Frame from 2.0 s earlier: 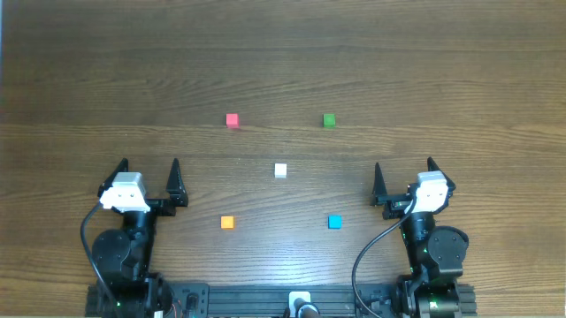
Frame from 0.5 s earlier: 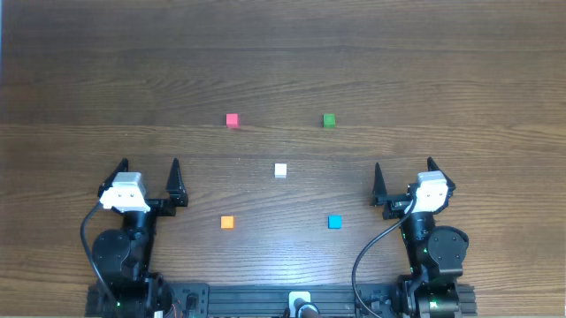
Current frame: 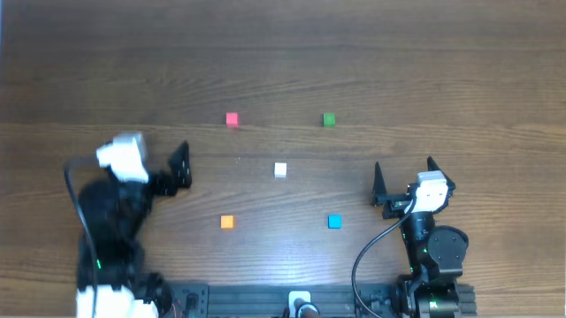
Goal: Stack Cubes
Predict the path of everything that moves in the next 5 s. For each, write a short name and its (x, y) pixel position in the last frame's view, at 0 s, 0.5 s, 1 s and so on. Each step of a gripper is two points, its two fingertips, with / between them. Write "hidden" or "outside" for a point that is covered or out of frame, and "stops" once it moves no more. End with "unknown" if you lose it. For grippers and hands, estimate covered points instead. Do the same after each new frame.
robot's left gripper: (143, 146)/(185, 146) (201, 87)/(238, 84) (215, 114)/(250, 112) (221, 120)/(254, 120) (224, 124)/(248, 123) (229, 124)/(243, 123) (236, 128)/(244, 128) (287, 147)/(296, 147) (284, 160)/(293, 159) (279, 163)/(288, 162) (277, 165)/(287, 164)

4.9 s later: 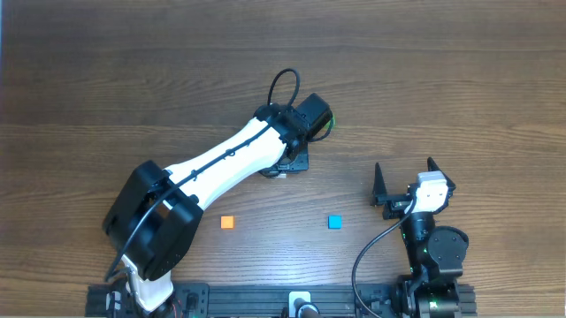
robot's left gripper: (277, 165)/(287, 164) (278, 167)/(287, 166) (278, 167)/(287, 167) (279, 168)/(288, 168) (278, 170)/(287, 170) (277, 170)/(286, 169) (277, 170)/(286, 170) (267, 170)/(299, 168) (258, 155)/(302, 150) (219, 201)/(263, 196) (213, 215)/(253, 209)

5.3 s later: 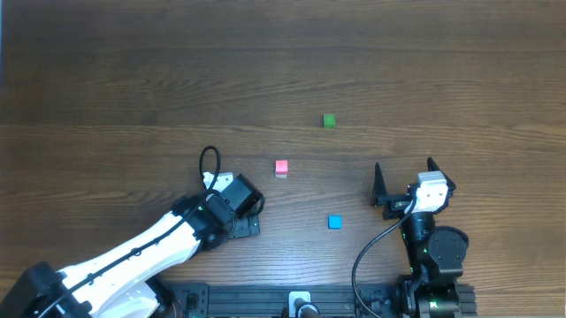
robot's left gripper: (213, 223)/(250, 217) (213, 226)/(247, 221) (220, 226)/(241, 223) (226, 225)/(235, 224) (231, 215)/(240, 213) (266, 160)/(275, 158) (274, 160)/(284, 159) (279, 165)/(289, 164) stops

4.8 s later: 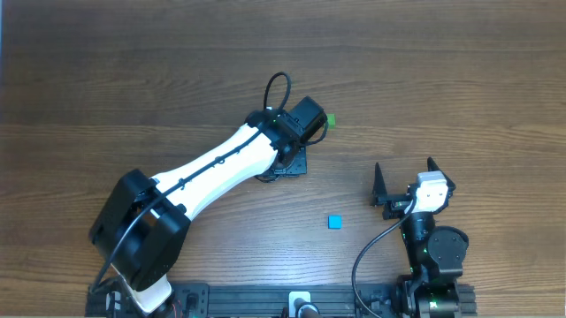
robot's left gripper: (278, 169)/(288, 168) (278, 168)/(288, 168) (277, 168)/(290, 167) (264, 156)/(305, 153) (187, 55)/(239, 43) (82, 106)/(137, 100) (114, 154)/(164, 152) (127, 162)/(173, 160) stops

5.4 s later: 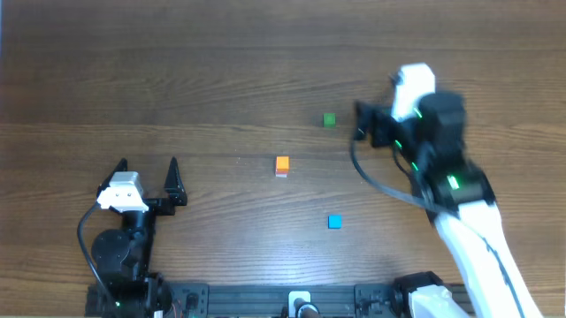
robot's right gripper: (367, 112)/(415, 107) (305, 94)/(348, 92) (307, 114)/(345, 118) (312, 118)/(343, 120) (318, 121)/(336, 121) (323, 121)/(331, 121) (326, 121)/(332, 121) (284, 141)/(290, 140) (277, 156)/(284, 155) (277, 159)/(284, 159) (276, 160)/(283, 160)

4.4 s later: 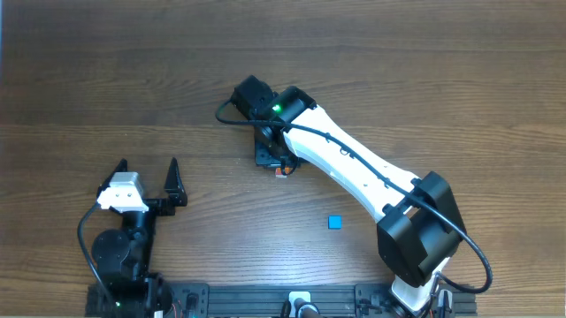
robot's right gripper: (278, 160)/(284, 159) (277, 161)/(284, 160) (276, 160)/(283, 160) (276, 160)/(283, 159) (276, 160)/(283, 159) (277, 159)/(284, 159) (270, 161)/(295, 160) (261, 162)/(303, 160) (292, 210)/(336, 207) (310, 219)/(351, 221) (310, 222)/(350, 223)

